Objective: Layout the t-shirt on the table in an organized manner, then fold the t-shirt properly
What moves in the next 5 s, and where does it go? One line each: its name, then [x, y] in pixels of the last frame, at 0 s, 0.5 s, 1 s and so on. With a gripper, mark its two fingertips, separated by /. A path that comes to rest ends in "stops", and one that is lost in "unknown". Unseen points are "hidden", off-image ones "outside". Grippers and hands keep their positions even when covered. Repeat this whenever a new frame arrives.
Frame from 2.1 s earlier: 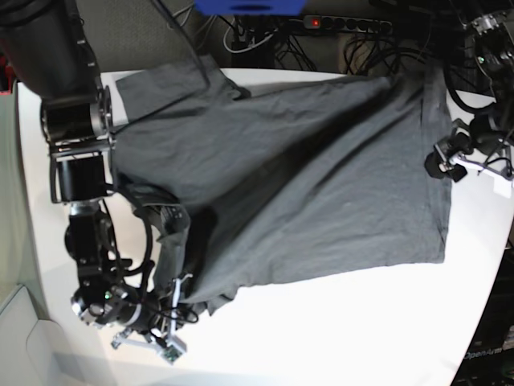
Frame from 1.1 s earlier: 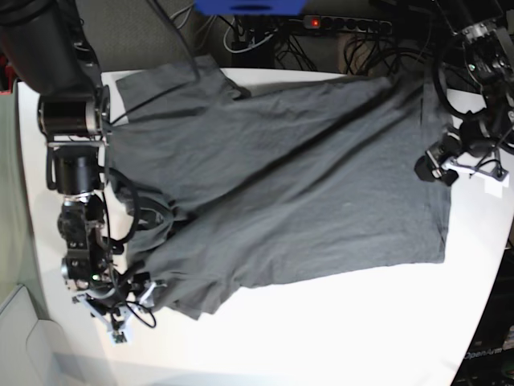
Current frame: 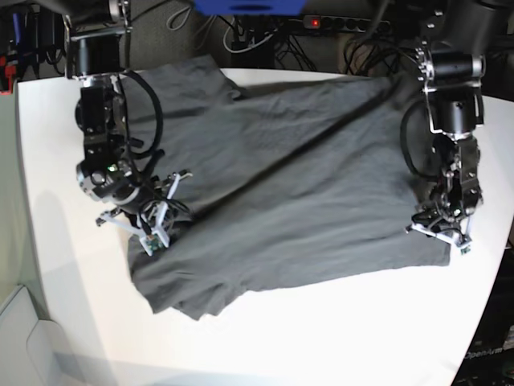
dark grey t-shirt: [278, 182] [271, 187] [261, 188] [260, 189] [261, 191] [264, 193] [265, 192] [263, 191] [263, 191] [255, 198] [255, 199]
robot's left gripper: [438, 215]/[426, 221] [463, 217]/[450, 222] [469, 239]/[455, 245] [359, 160]/[343, 163] [379, 99]/[363, 100] [444, 85]/[429, 87] [485, 79]/[470, 78] [413, 84]/[397, 79] [417, 132]/[402, 129] [408, 190]/[394, 189] [442, 211]/[427, 209]
robot's right gripper: [167, 218]/[166, 219] [116, 214]/[115, 214] [90, 222]/[89, 223] [141, 193]/[140, 193] [150, 181]/[149, 181] [152, 190]/[150, 190] [150, 185]/[149, 185] [143, 173]/[142, 174] [143, 161]/[142, 161] [179, 140]/[177, 140] [211, 165]/[210, 166]

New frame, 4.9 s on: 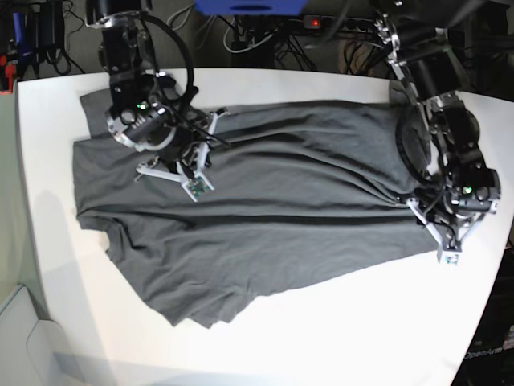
dark grey t-shirt: [255, 199] [255, 199] [259, 199] [262, 199] [263, 199] [262, 198] [262, 198] [268, 192] [271, 190] stops
robot's left gripper: [438, 217]/[422, 215] [414, 148]/[398, 146] [405, 130]/[390, 128] [465, 108]/[450, 104] outside [480, 123]/[464, 122] [410, 114]/[395, 111] [446, 101]/[431, 96] [475, 102]/[461, 96] [481, 162]/[465, 157] [424, 169]/[409, 168]
robot's right gripper: [207, 165]/[206, 165] [222, 165]/[221, 165] [224, 166]/[223, 167] [229, 174]/[228, 175] [228, 176]/[227, 177] [206, 183]/[205, 184] [191, 168]/[190, 168] [160, 174]/[159, 174] [153, 173]/[152, 174] [148, 152]/[146, 153] [143, 176]/[142, 177]

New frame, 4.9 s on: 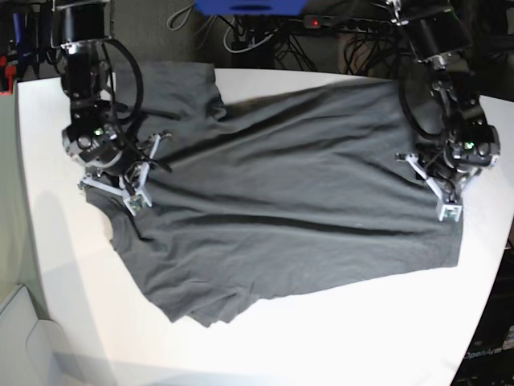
dark grey t-shirt: [269, 188] [271, 186] [281, 182] [288, 179] [288, 179] [288, 179] [275, 179] [267, 179] [263, 179] [261, 183] [258, 189]
robot's left gripper: [436, 178]/[421, 177] [428, 155]/[414, 152] [449, 153]/[435, 150] [458, 185]/[444, 182] [478, 197]/[463, 197] [480, 186]/[466, 185] [494, 157]/[480, 158] [479, 151]/[465, 152] [465, 141]/[451, 141] [439, 167]/[425, 168] [435, 186]/[422, 188]
robot's right gripper: [146, 179]/[145, 179] [149, 170]/[148, 170] [185, 135]/[184, 136] [169, 151]/[168, 151] [159, 253]/[158, 254] [169, 262]/[168, 263] [123, 261]/[122, 261] [100, 275]/[99, 275] [131, 229]/[130, 230] [132, 216]/[131, 216] [125, 248]/[125, 248]

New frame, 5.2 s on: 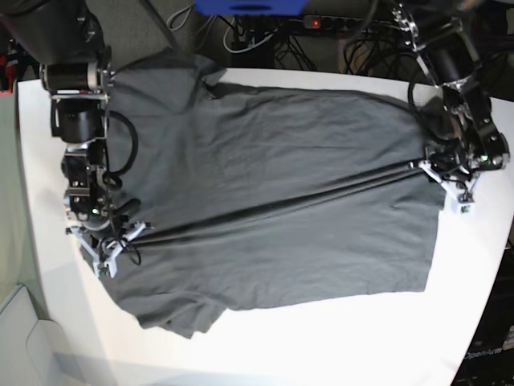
dark grey t-shirt: [257, 192] [255, 192] [255, 193] [255, 193] [255, 193] [255, 194] [267, 197] [269, 197] [270, 197] [271, 199] [271, 202]
robot's left gripper: [440, 171]/[427, 172] [444, 217]/[430, 218] [422, 237]/[411, 243] [418, 261]/[406, 266] [438, 266]/[424, 270] [422, 226]/[409, 230] [438, 241]/[425, 245] [452, 245]/[439, 250] [460, 223]/[446, 225] [474, 189]/[460, 192] [449, 190]/[435, 194]
robot's right gripper: [125, 246]/[123, 246] [135, 248]/[134, 248] [138, 236]/[137, 236] [138, 226]/[137, 226] [132, 223]/[131, 223] [136, 226]/[135, 226] [133, 225]/[132, 225] [134, 220]/[132, 220] [145, 214]/[144, 214] [143, 232]/[142, 232] [142, 230]/[140, 230]

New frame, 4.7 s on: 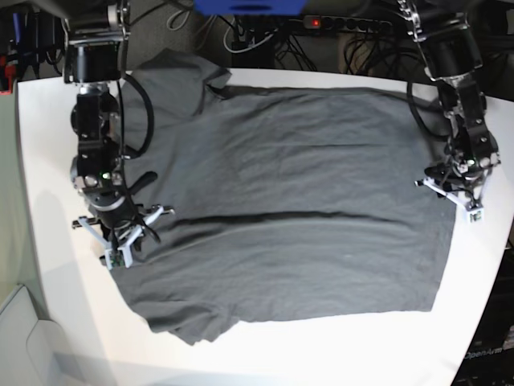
robot's left gripper: [457, 187]/[443, 190] [451, 195]/[438, 199] [458, 195]/[444, 199] [470, 258]/[457, 264] [428, 254]/[415, 257] [431, 257]/[417, 260] [429, 249]/[416, 252] [433, 243]/[420, 246] [437, 255]/[423, 258] [471, 218]/[456, 217] [483, 123]/[469, 117]
robot's right gripper: [140, 246]/[139, 246] [143, 223]/[142, 223] [143, 226]/[142, 226] [140, 252]/[139, 252] [139, 286]/[138, 286] [155, 268]/[154, 268] [162, 269]/[161, 269] [174, 285]/[173, 285] [145, 305]/[144, 305] [108, 278]/[107, 277] [123, 243]/[111, 244]

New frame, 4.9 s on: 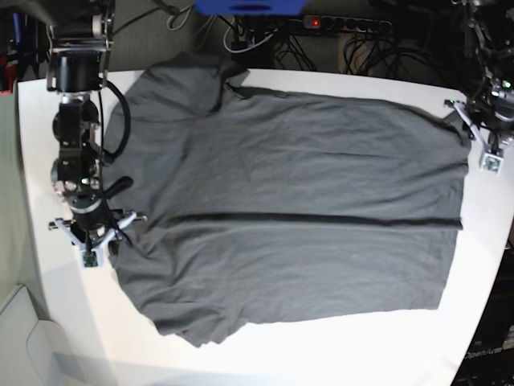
robot's left gripper: [486, 141]/[470, 136] [478, 108]/[464, 104] [481, 126]/[452, 119] [473, 118]/[438, 113] [468, 127]/[436, 126] [454, 131]/[453, 131] [472, 133]/[471, 133] stops
robot's right gripper: [119, 255]/[107, 256] [139, 191]/[125, 194] [147, 155]/[133, 158] [131, 153]/[117, 156] [128, 146]/[114, 149] [129, 140]/[115, 143] [132, 123]/[117, 126] [156, 104]/[129, 112] [159, 82]/[133, 89] [173, 75]/[147, 83] [184, 69]/[159, 77]

